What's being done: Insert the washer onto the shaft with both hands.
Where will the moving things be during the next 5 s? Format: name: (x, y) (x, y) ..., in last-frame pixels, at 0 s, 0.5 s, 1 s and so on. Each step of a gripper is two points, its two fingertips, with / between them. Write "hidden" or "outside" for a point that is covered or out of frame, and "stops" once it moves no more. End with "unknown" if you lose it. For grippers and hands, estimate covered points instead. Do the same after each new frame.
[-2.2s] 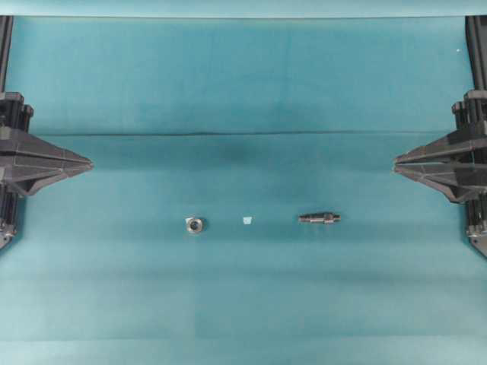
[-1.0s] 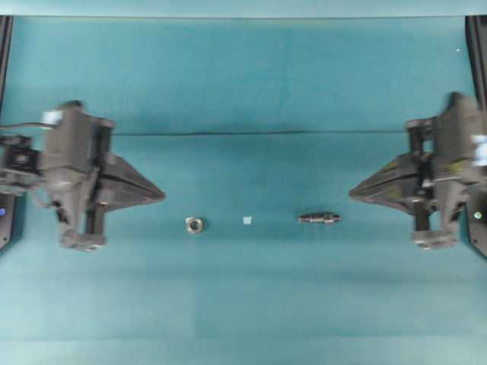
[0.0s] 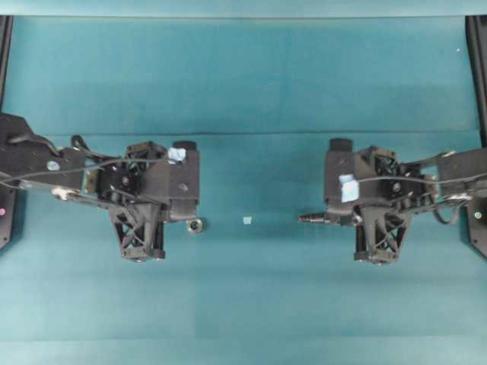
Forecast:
robot's left gripper: (190, 214)/(190, 215) (190, 215)/(190, 217) (191, 197)/(190, 239) (192, 202)/(191, 242) (195, 206)/(195, 245) (196, 207)/(197, 244) (197, 208)/(199, 245) (201, 204)/(203, 241) (202, 206)/(202, 242) stops
robot's right gripper: (333, 217)/(333, 217) (333, 219)/(333, 217) (332, 238)/(332, 188) (330, 234)/(328, 185) (324, 236)/(322, 189) (324, 236)/(323, 190) (325, 235)/(323, 190) stops

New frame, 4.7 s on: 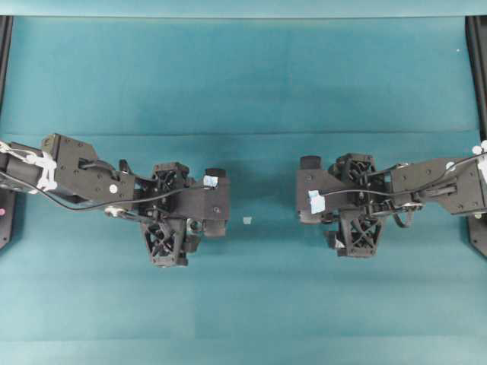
metal washer: (195, 225) (195, 225) (195, 225) (195, 225) (195, 225) (195, 225) (194, 224) (194, 223) (196, 221) (203, 218) (211, 214)
dark metal shaft: (319, 218) (318, 218) (317, 217) (316, 217) (316, 216) (316, 216) (314, 215) (312, 212) (310, 212) (310, 217) (310, 222)
robot's left gripper: (202, 209)/(201, 245) (202, 209)/(201, 245) (202, 216)/(201, 240) (202, 219)/(201, 237) (202, 220)/(201, 237) (202, 220)/(201, 237) (201, 219)/(201, 237) (203, 218)/(203, 236) (207, 213)/(206, 231) (210, 204)/(209, 224) (214, 201)/(213, 221)
robot's right gripper: (327, 238)/(326, 193) (327, 238)/(326, 193) (327, 228)/(326, 205) (325, 218)/(325, 214) (326, 218)/(326, 213) (326, 218)/(326, 213) (326, 218)/(326, 213) (319, 216)/(319, 212) (315, 213)/(315, 208) (318, 222)/(318, 218) (316, 225)/(316, 220)

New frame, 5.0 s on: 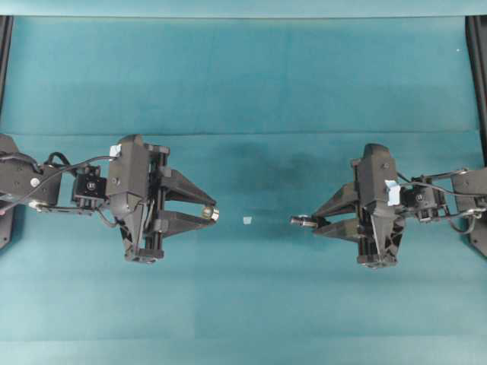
metal washer: (211, 214) (225, 215) (243, 219) (253, 225) (257, 227) (262, 228) (266, 229) (269, 229) stops
dark metal shaft: (310, 222) (302, 223) (290, 226) (277, 228) (274, 230) (273, 230) stops
robot's left gripper: (214, 201)/(213, 221) (227, 201)/(226, 221) (248, 205)/(248, 225) (259, 215)/(258, 235) (260, 217)/(260, 236) (269, 217)/(268, 237) (271, 217)/(271, 237) (275, 218)/(275, 238) (277, 220)/(277, 239) (278, 205)/(278, 251) (258, 202)/(258, 248)
robot's right gripper: (316, 225)/(316, 220) (308, 226)/(308, 222) (296, 230)/(296, 225) (284, 231)/(284, 226) (283, 232)/(282, 228) (280, 232)/(279, 228) stops

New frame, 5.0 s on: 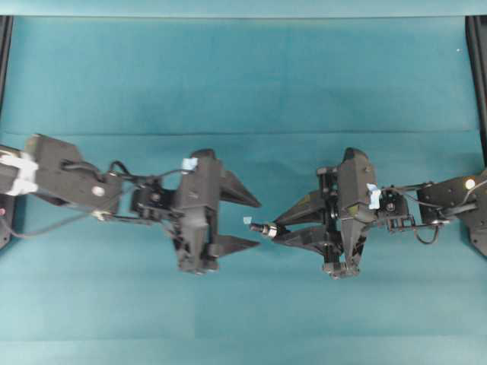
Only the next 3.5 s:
robot's left gripper: (259, 202)/(258, 248) (211, 193)/(209, 241) (194, 189)/(190, 237) stops

